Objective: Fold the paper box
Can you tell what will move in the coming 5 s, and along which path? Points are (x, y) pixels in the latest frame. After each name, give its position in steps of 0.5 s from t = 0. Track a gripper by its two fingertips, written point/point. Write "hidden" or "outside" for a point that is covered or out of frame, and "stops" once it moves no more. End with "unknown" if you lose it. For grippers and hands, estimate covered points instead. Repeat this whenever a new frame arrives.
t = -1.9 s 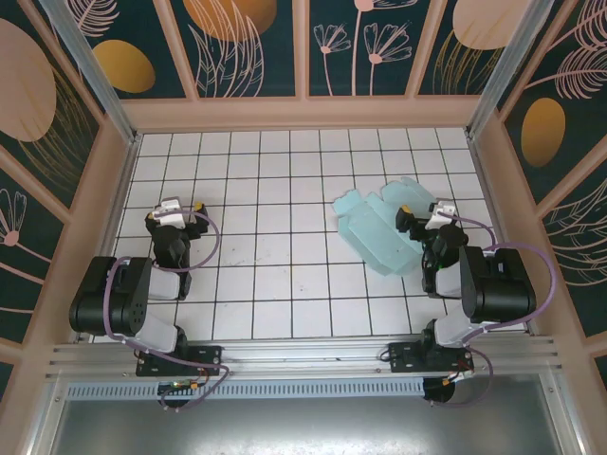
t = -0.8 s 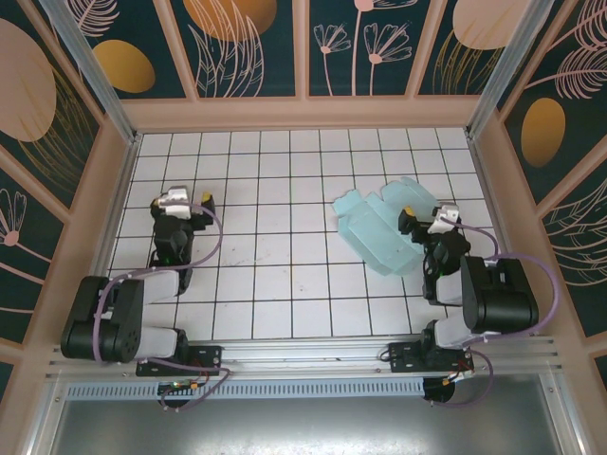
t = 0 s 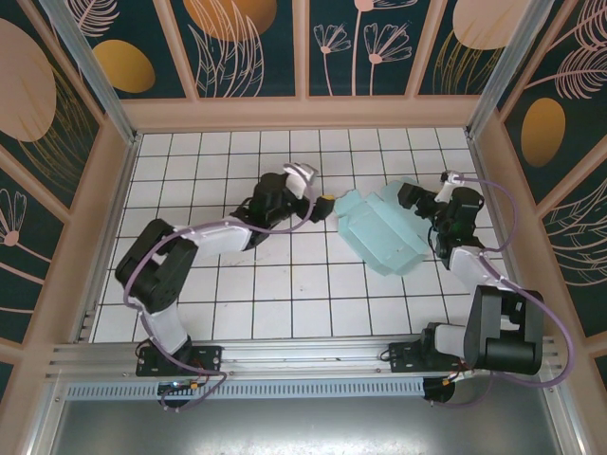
light blue paper box: (389, 226) (389, 226) (390, 228) (377, 217) (346, 194) (318, 189) (313, 188) (313, 188) (312, 188) (307, 195) (291, 219)
robot's left gripper: (307, 180)/(331, 197) (333, 204)/(347, 217) (343, 215)/(346, 220) (337, 217)/(337, 217) (292, 205)/(292, 204) (264, 196)/(294, 189) (275, 167)/(305, 168) (273, 191)/(300, 191) (274, 196)/(302, 195) (263, 179)/(293, 177) (261, 177)/(291, 176)
robot's right gripper: (405, 186)/(432, 193) (402, 194)/(426, 205) (402, 196)/(426, 206) (394, 195)/(418, 204) (366, 186)/(391, 191) (371, 189)/(392, 202) (376, 193)/(393, 209) (362, 207)/(370, 216) (349, 211)/(352, 215) (353, 209)/(353, 209) (340, 220)/(340, 220)

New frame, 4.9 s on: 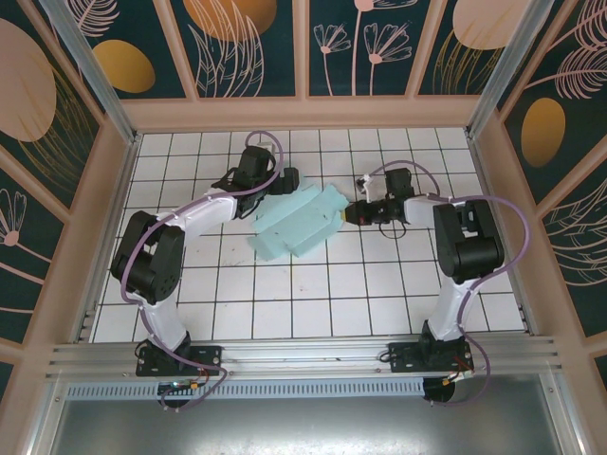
light blue paper box: (291, 218) (290, 221) (288, 224) (295, 229) (307, 235) (314, 237) (316, 232) (318, 225) (315, 221) (312, 218) (311, 217)
robot's left gripper: (261, 176)/(291, 175) (261, 180)/(291, 181) (264, 209)/(280, 207) (268, 219)/(276, 215) (285, 233)/(290, 226) (287, 233)/(292, 225) (279, 229)/(296, 215) (281, 209)/(306, 199) (277, 208)/(299, 200) (280, 213)/(298, 206) (280, 212)/(298, 205)
robot's right gripper: (342, 216)/(342, 216) (337, 214)/(350, 211) (343, 212)/(364, 214) (347, 216)/(369, 224) (369, 213)/(383, 225) (358, 236)/(363, 241) (365, 227)/(365, 227) (365, 211)/(365, 211) (356, 211)/(372, 214) (354, 213)/(366, 220) (355, 215)/(355, 215)

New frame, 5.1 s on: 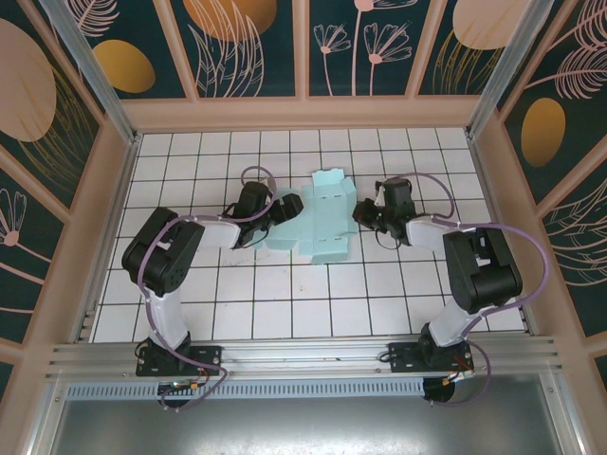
light blue paper box: (311, 217) (321, 209) (325, 211) (325, 211) (314, 212) (311, 213) (308, 213) (305, 214) stops
robot's left gripper: (279, 213)/(298, 203) (256, 199)/(279, 187) (253, 200)/(277, 189) (255, 199)/(279, 188) (263, 176)/(285, 177) (277, 167)/(289, 174) (283, 181)/(288, 184) stops
robot's right gripper: (355, 212)/(355, 213) (364, 200)/(364, 200) (369, 200)/(369, 200) (367, 199)/(367, 199) (358, 191)/(358, 191) (351, 192)/(351, 192) stops

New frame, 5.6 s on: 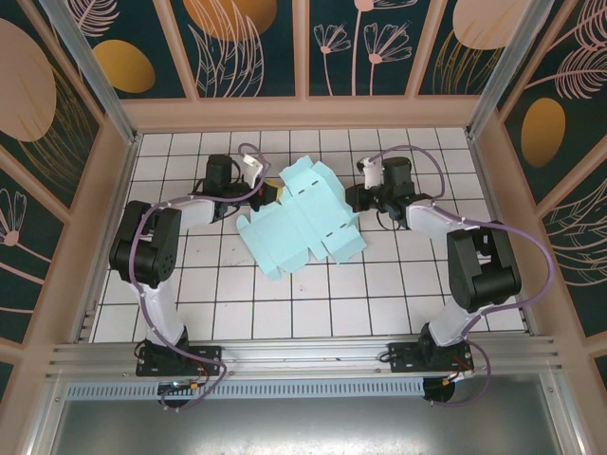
light blue paper box: (301, 219) (303, 222) (306, 226) (309, 229) (307, 227) (305, 226) (304, 227) (305, 228) (308, 226) (303, 229) (303, 228)
robot's left gripper: (280, 190)/(280, 190) (287, 195)/(288, 195) (297, 207)/(298, 207) (300, 215)/(301, 217) (306, 205)/(309, 209) (272, 163)/(294, 174) (247, 165)/(276, 168) (246, 172)/(272, 172) (242, 174)/(268, 172) (234, 175)/(258, 170) (246, 168)/(265, 165)
robot's right gripper: (346, 193)/(346, 193) (347, 195)/(347, 195) (347, 197)/(347, 197) (347, 197)/(347, 197) (347, 196)/(347, 196) (345, 197)/(345, 197) (339, 200)/(340, 200) (335, 199)/(335, 199) (328, 195)/(328, 195) (319, 202)/(319, 201) (318, 201)/(318, 201)

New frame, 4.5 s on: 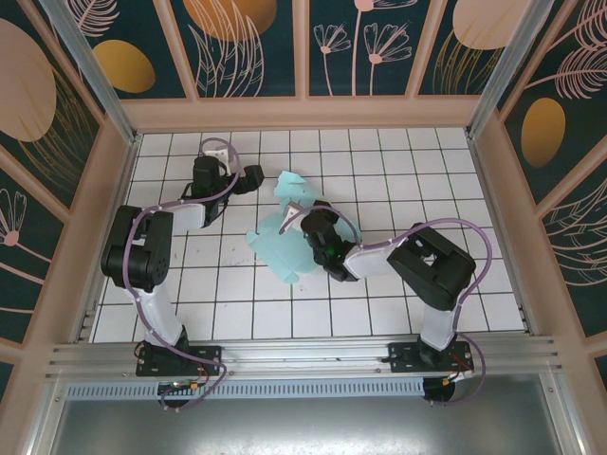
robot's left gripper: (234, 175)/(258, 170) (246, 169)/(265, 165) (264, 172)/(277, 172) (273, 189)/(284, 190) (277, 196)/(287, 199) (280, 197)/(290, 202) (278, 193)/(289, 199) (274, 197)/(286, 203) (272, 198)/(284, 205) (257, 186)/(273, 193) (252, 182)/(270, 189)

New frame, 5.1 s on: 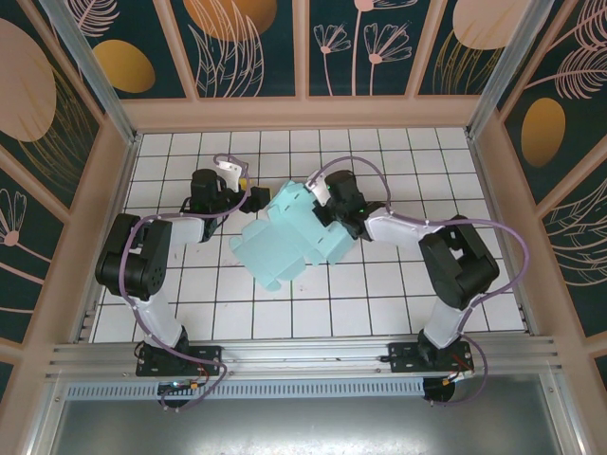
light blue paper box: (293, 235) (294, 234) (295, 233) (295, 237) (295, 237) (295, 237) (295, 237) (297, 236) (299, 236) (306, 229) (312, 227)
robot's right gripper: (319, 199)/(319, 199) (318, 201)/(318, 201) (330, 197)/(330, 197) (327, 203)/(336, 203) (330, 206)/(340, 205) (331, 209)/(334, 209) (332, 211)/(332, 211) (332, 203)/(333, 202) (327, 203)/(328, 203) (326, 193)/(326, 193) (317, 201)/(318, 201)

